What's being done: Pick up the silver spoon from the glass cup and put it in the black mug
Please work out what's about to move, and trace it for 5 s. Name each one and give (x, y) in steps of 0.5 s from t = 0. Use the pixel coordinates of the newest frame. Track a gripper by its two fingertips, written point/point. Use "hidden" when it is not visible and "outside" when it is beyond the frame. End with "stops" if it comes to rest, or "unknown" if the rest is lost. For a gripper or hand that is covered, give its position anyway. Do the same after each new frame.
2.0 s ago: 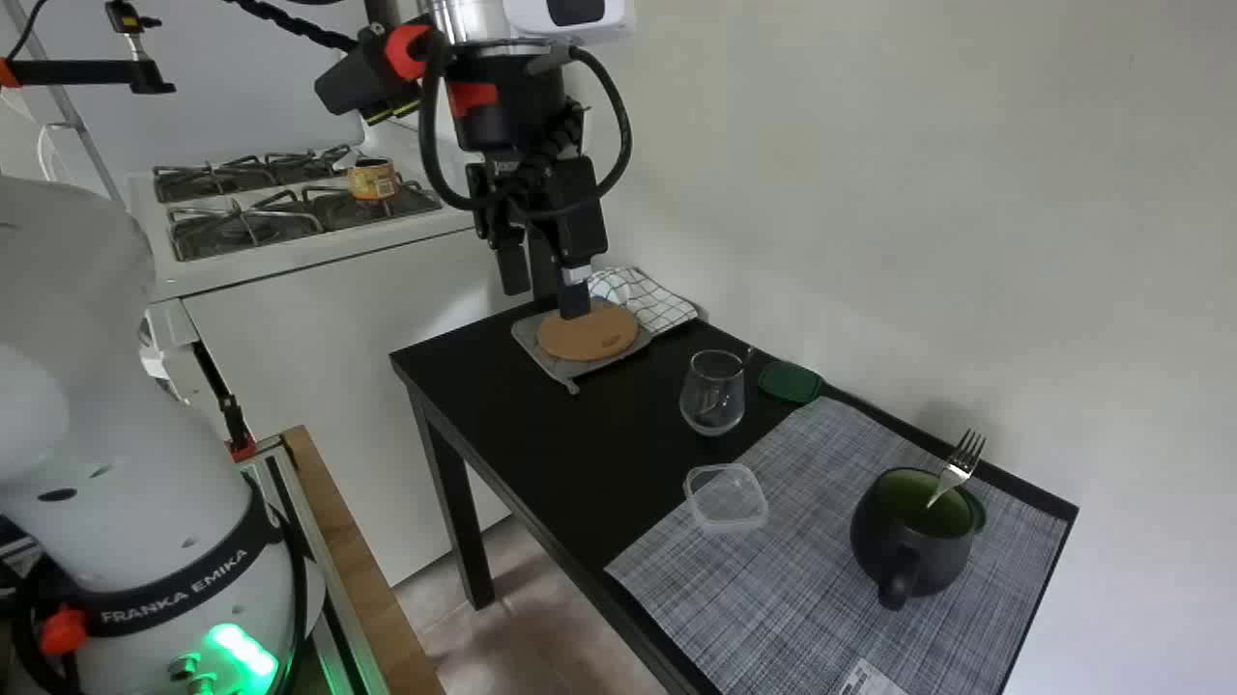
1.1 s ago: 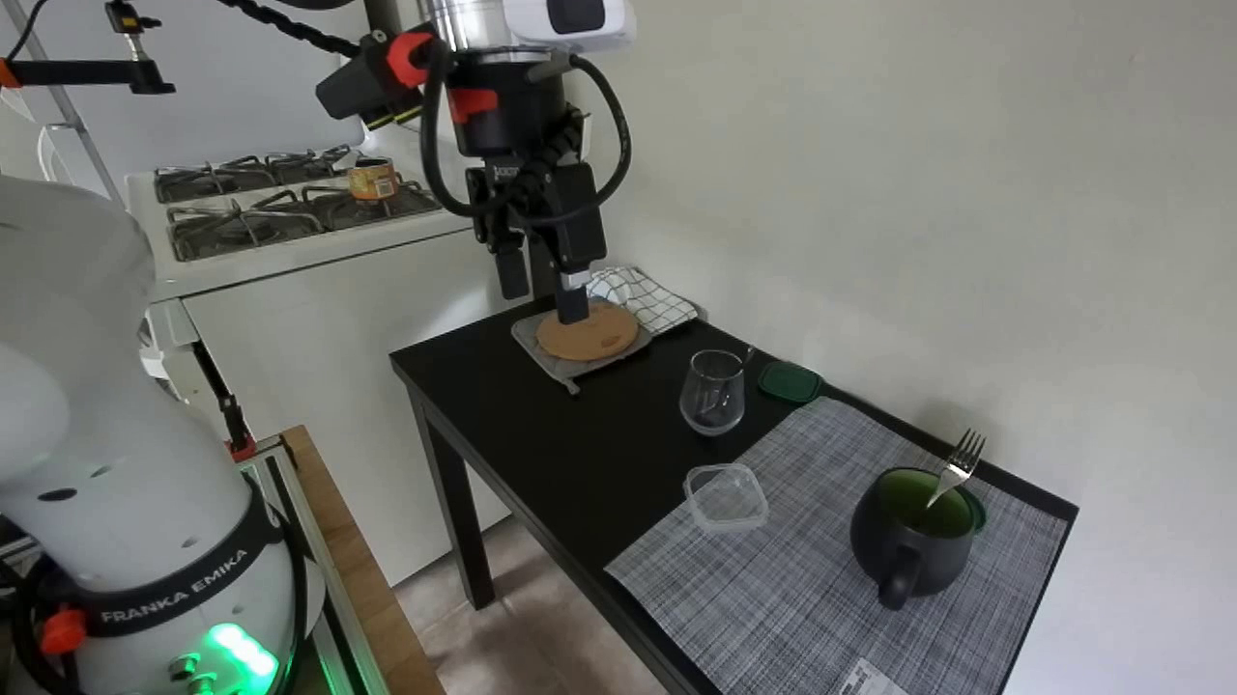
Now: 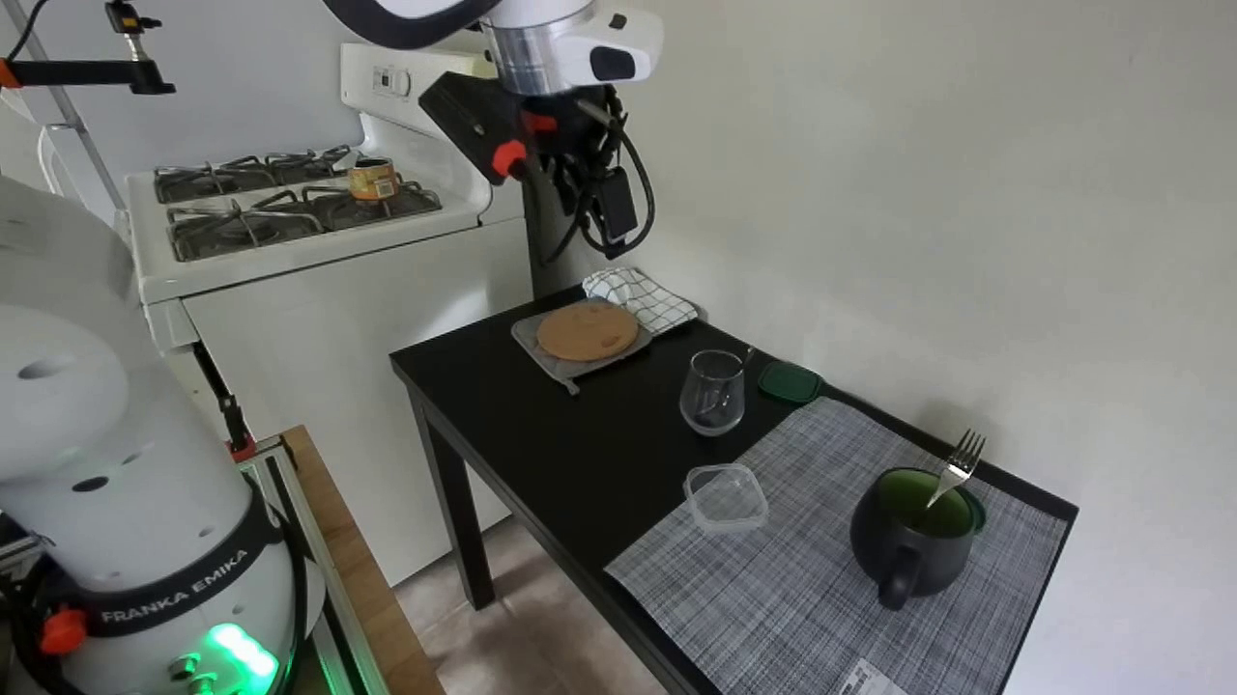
gripper: (617, 257)/(576, 218) (660, 321)/(616, 285) (676, 326)/(630, 289) (735, 348)/(680, 308) (748, 357)/(694, 317) (746, 358)/(693, 320) (749, 363)/(709, 334) (772, 367)/(736, 343) (761, 359)/(756, 356) (767, 366)/(762, 363) (737, 336)/(733, 334)

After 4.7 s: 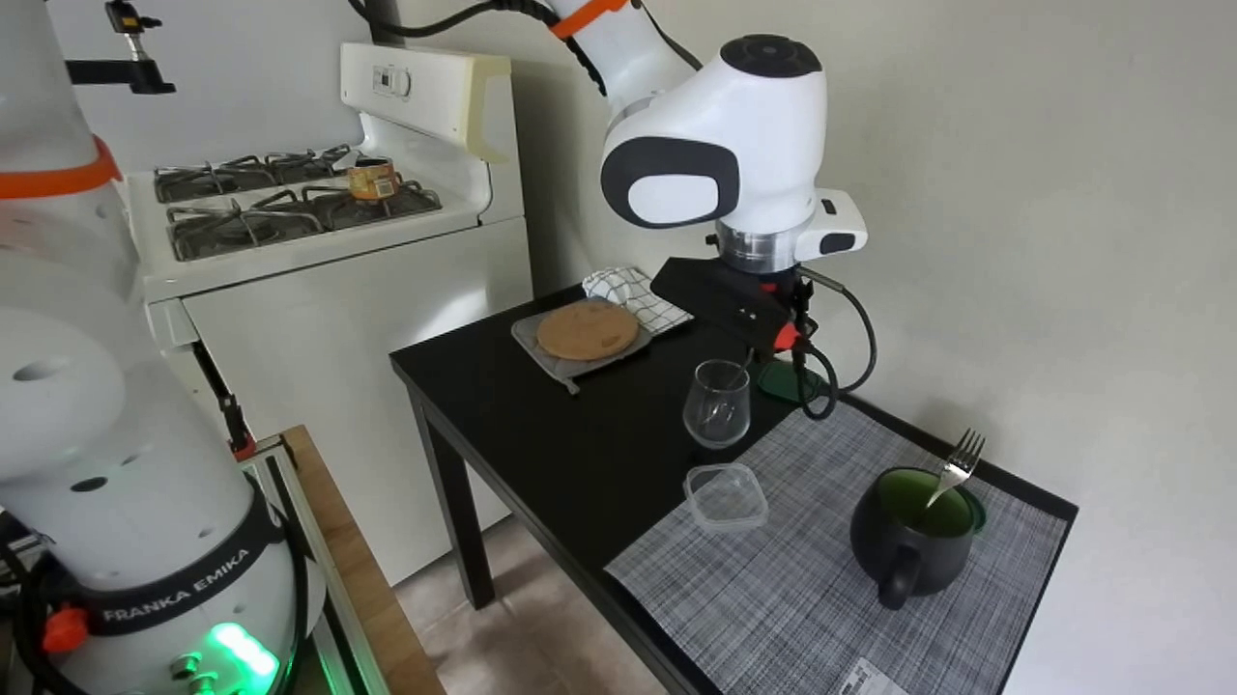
silver spoon: (729, 392) (763, 356) (797, 321) (820, 298) (895, 336) (1008, 424) (1053, 462) (1026, 456) (977, 470) (956, 487) (947, 504)
clear glass cup: (717, 404) (702, 404) (687, 405) (677, 405) stops
gripper: (760, 360)/(755, 357) (727, 309)/(722, 307) (772, 254)/(766, 252) (852, 252)/(846, 250) (935, 286)/(927, 284) (1090, 381)/(1079, 377) (1116, 445)/(1105, 440) (1095, 428)/(1085, 422) (1033, 451)/(1024, 445) (1017, 451)/(1009, 446) (964, 469)/(957, 464)

